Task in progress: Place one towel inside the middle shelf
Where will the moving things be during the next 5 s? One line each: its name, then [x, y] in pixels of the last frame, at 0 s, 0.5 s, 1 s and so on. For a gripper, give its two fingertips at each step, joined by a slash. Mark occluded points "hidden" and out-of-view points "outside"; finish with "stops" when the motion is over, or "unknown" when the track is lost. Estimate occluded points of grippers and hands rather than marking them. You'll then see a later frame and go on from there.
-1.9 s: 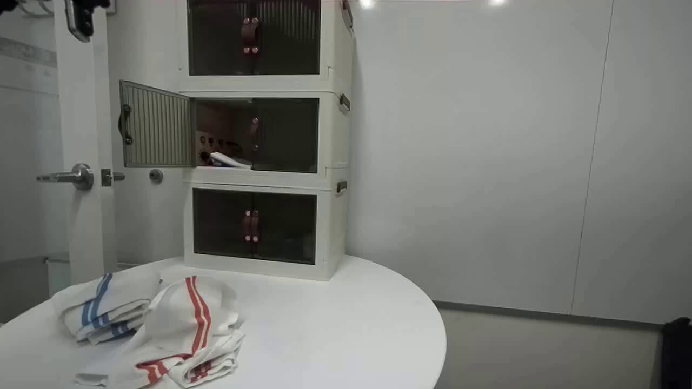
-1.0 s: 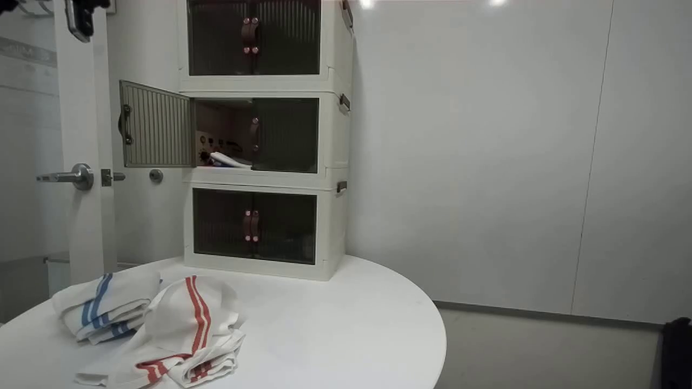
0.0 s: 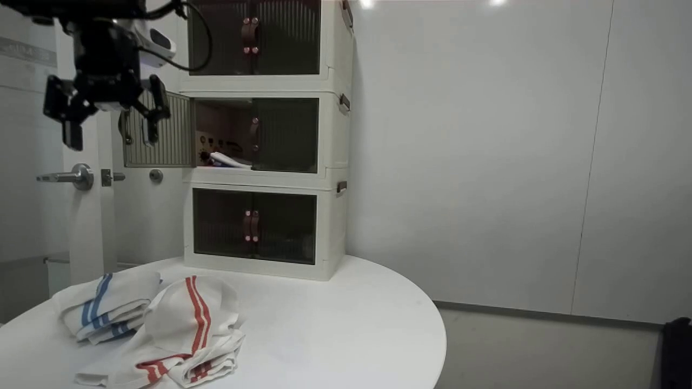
white towel with blue stripes: [106, 301] [106, 301] [106, 301] [106, 302] [101, 319] [94, 325] [95, 320] [100, 307] [112, 284] [132, 261] [149, 242]
gripper: [148, 146]/[80, 150] [144, 220]/[81, 221] [140, 268]/[84, 271] [146, 284]/[94, 287] [130, 304]/[99, 307] [112, 314]/[107, 315] [110, 307]/[106, 307] [107, 294]/[103, 294] [129, 264]/[126, 264] [146, 240]/[143, 240] [156, 221]/[152, 221]

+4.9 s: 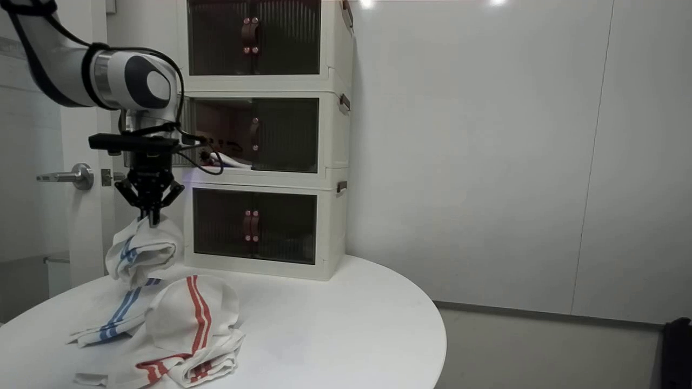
white towel with blue stripes: [144, 250] [165, 220] [186, 190] [205, 161] [215, 141] [227, 140] [229, 146] [228, 155] [224, 157] stops
gripper: [153, 227]/[150, 227] [166, 198]/[163, 198] [188, 170]/[186, 170] [204, 145]/[202, 145] [214, 122]/[212, 122] [225, 127]/[224, 128] [234, 132]/[232, 132] [235, 144]/[224, 145] [194, 203]/[163, 203] [164, 241]/[126, 244] [165, 222]/[125, 227]

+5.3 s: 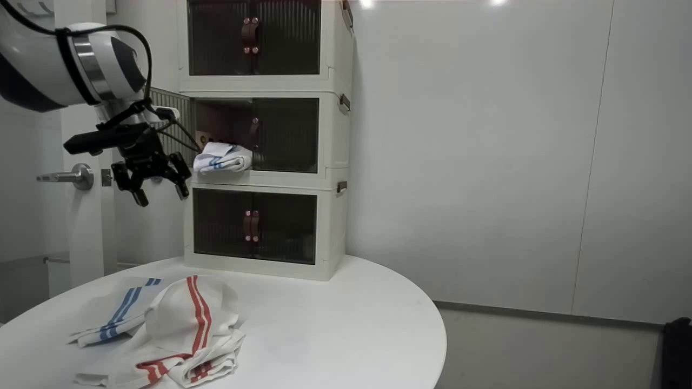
white towel with blue stripes: [223, 158] [223, 158] [223, 158] [226, 156] [230, 153] [234, 151] [237, 152] [241, 153] stops
gripper: [183, 200]/[146, 206] [207, 160]/[175, 169] [228, 147]/[200, 156] [241, 162]/[223, 168] [240, 161]/[237, 162] [249, 146]/[247, 147] [257, 145]/[255, 146] [260, 146]/[256, 147] [262, 145]/[246, 148] [240, 146]/[217, 151] [212, 134]/[190, 144]

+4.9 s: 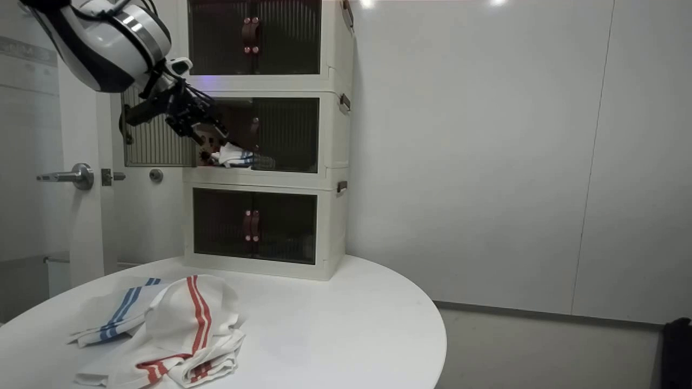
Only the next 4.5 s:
gripper: [226, 136]/[204, 144] [176, 117]/[150, 124] [126, 81]/[93, 79] [107, 59]/[74, 56] [117, 63]/[86, 60] [142, 85]/[117, 86] [124, 76]/[94, 78] [86, 25]/[40, 34] [92, 29]/[39, 42] [142, 62]/[92, 72]

